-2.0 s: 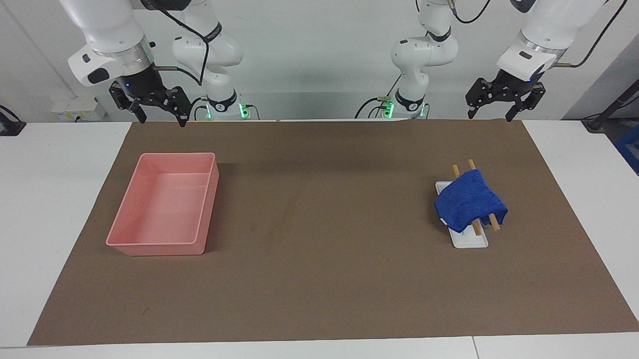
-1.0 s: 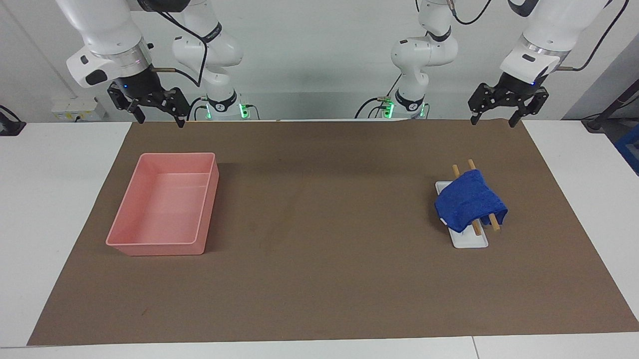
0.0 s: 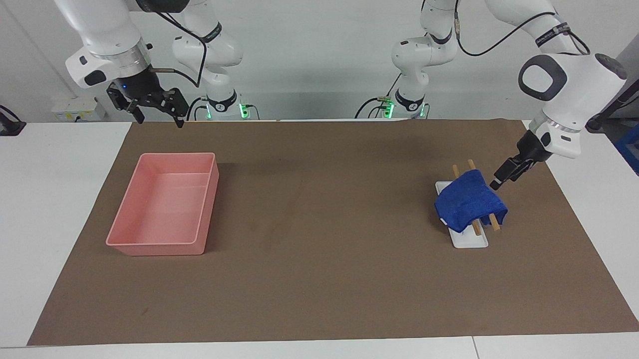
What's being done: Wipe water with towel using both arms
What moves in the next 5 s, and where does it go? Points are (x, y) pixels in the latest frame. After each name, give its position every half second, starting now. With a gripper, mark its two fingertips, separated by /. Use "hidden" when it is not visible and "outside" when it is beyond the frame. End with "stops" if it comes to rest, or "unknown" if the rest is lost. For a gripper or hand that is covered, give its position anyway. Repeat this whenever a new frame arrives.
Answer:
blue towel: (470, 200) (470, 200) (470, 200) (470, 201) (472, 201) (478, 188) (458, 173) (414, 166) (372, 161) (352, 150) (334, 143)
robot's left gripper: (497, 190)/(512, 181) (493, 200)/(503, 190) (492, 208)/(498, 198) (492, 208)/(495, 203) (496, 204)/(497, 202) (502, 191)/(503, 190) (480, 171)/(481, 170) (432, 166)/(433, 164) (393, 162)/(394, 160) (375, 151)/(374, 148) (357, 145)/(357, 142)
robot's right gripper: (143, 121)/(180, 125) (143, 121)/(180, 125) (143, 121)/(180, 125) (143, 121)/(180, 125) (143, 121)/(180, 125) (143, 120)/(180, 125) (143, 120)/(180, 125) (165, 121)/(200, 122) (219, 125)/(255, 117) (280, 121)/(312, 103) (323, 108)/(351, 87)

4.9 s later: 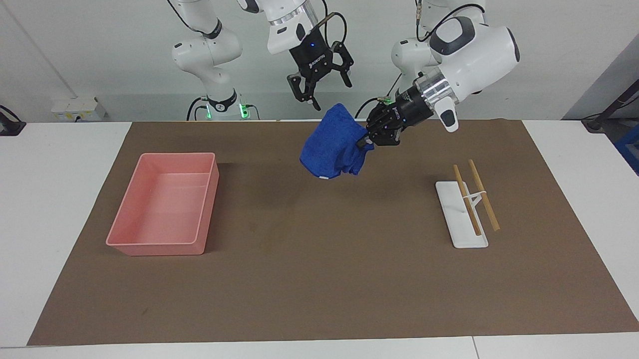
blue towel: (334, 145) (334, 134) (335, 138) (334, 141) (323, 148) (317, 135) (332, 134) (333, 142) (319, 157) (312, 163) (305, 169)
robot's left gripper: (359, 145)/(358, 142) (355, 134)/(355, 131) (354, 130)/(354, 127) (350, 132)/(350, 128) (375, 143)/(371, 123) (429, 158)/(431, 145) (469, 161)/(492, 156) (462, 133)/(497, 135) (462, 119)/(497, 122) stops
robot's right gripper: (318, 110)/(347, 88) (322, 127)/(347, 106) (326, 129)/(341, 117) (331, 126)/(335, 123) (316, 129)/(320, 126) (312, 118)/(316, 116) (326, 118)/(329, 116) (328, 130)/(331, 128) (309, 147)/(312, 145) (294, 159)/(297, 157) (287, 172)/(290, 170)

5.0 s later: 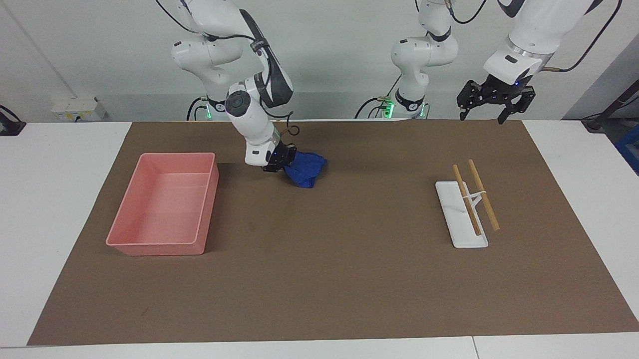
blue towel: (305, 169) (305, 171) (305, 178) (301, 186) (291, 196) (276, 214) (265, 230) (266, 236) (262, 210) (272, 188) (298, 172)
robot's right gripper: (287, 171)/(290, 169) (289, 179)/(291, 177) (288, 187)/(291, 185) (283, 192)/(286, 190) (273, 201)/(276, 199) (255, 220)/(259, 219) (243, 235)/(246, 234) (244, 237)/(247, 236) (245, 202)/(249, 200) (250, 171)/(254, 170) (291, 153)/(295, 152)

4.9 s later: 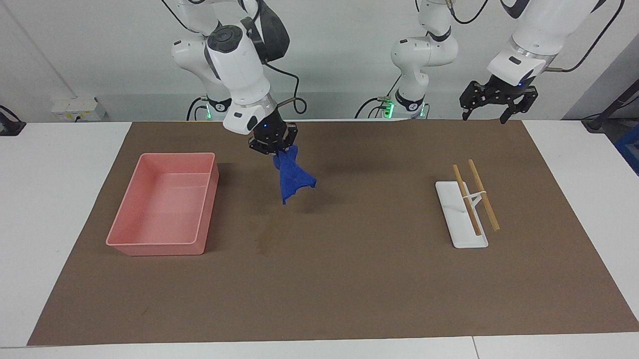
blue towel: (293, 176) (321, 156) (331, 151) (326, 163) (319, 169) (311, 175) (301, 183) (290, 201) (281, 217) (276, 226) (273, 236)
robot's right gripper: (283, 158)/(287, 156) (322, 132)/(326, 131) (322, 139)/(325, 137) (309, 159)/(312, 157) (302, 177)/(305, 175) (293, 183)/(296, 181) (278, 195)/(281, 193) (271, 213)/(274, 211) (259, 229)/(262, 227) (254, 237)/(257, 235) (249, 249)/(253, 247)

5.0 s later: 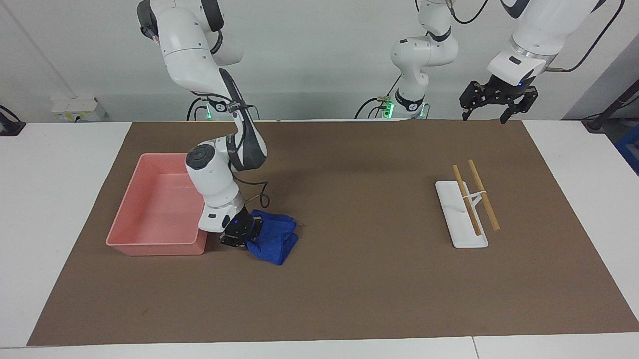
blue towel: (273, 237) (269, 245) (268, 247) (258, 238) (240, 218) (205, 191) (189, 196) (183, 207) stops
robot's right gripper: (249, 249)/(253, 248) (245, 254)/(248, 253) (244, 259)/(248, 257) (244, 251)/(248, 249) (232, 199)/(237, 197) (190, 176)/(195, 175) (164, 191)/(168, 191) (167, 200)/(170, 199) (155, 200)/(173, 198) (129, 173)/(163, 171) (150, 144)/(186, 146)

